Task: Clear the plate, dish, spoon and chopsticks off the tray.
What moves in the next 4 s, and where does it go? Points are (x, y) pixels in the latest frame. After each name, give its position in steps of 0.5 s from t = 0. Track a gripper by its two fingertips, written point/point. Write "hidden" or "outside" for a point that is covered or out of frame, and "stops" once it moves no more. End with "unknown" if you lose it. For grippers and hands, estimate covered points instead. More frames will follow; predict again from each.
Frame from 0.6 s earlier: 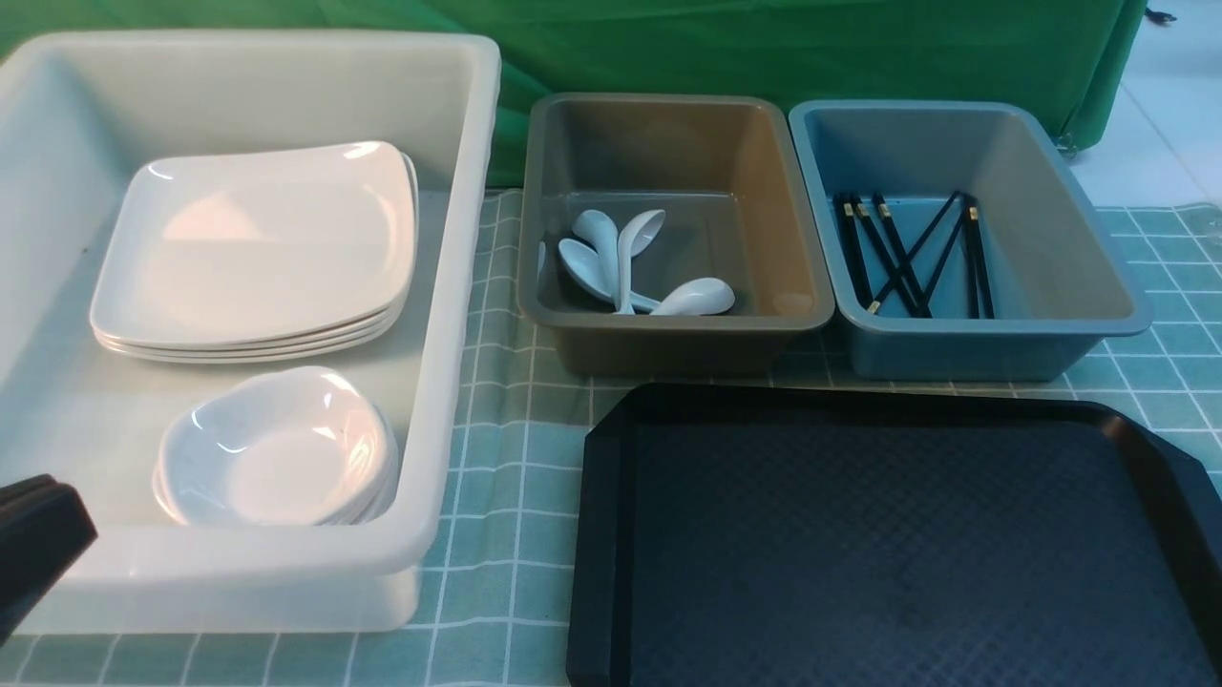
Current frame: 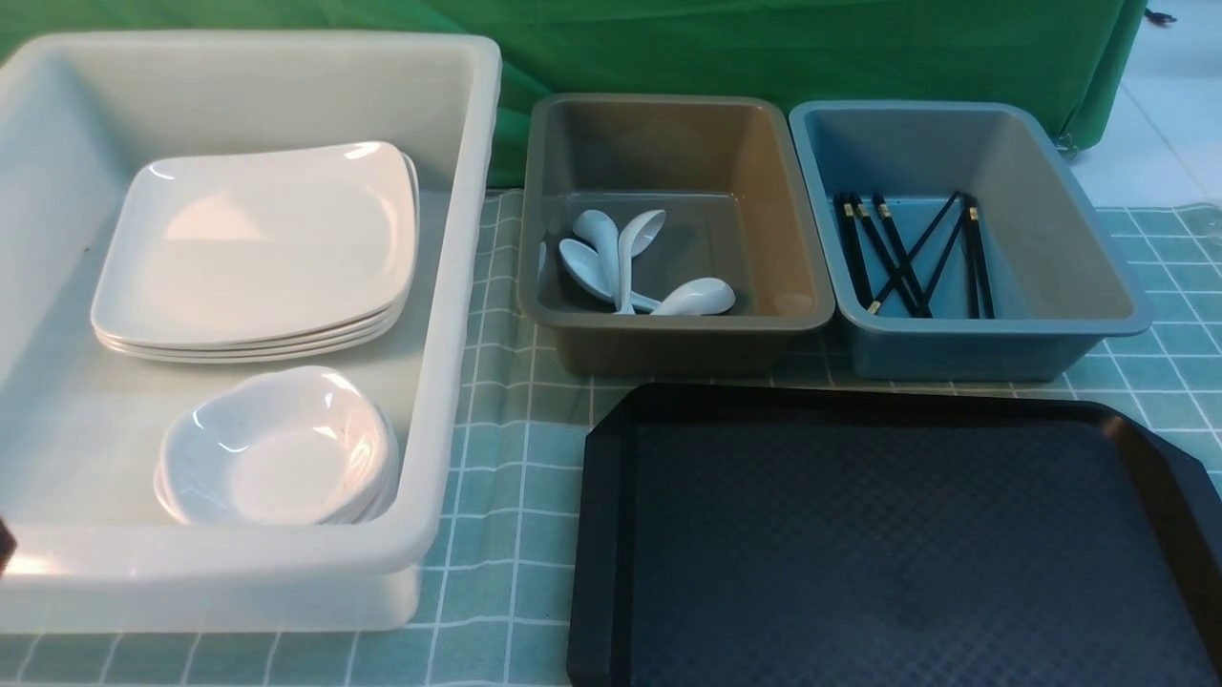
robot's left gripper: outside (15, 621)/(18, 621) stops

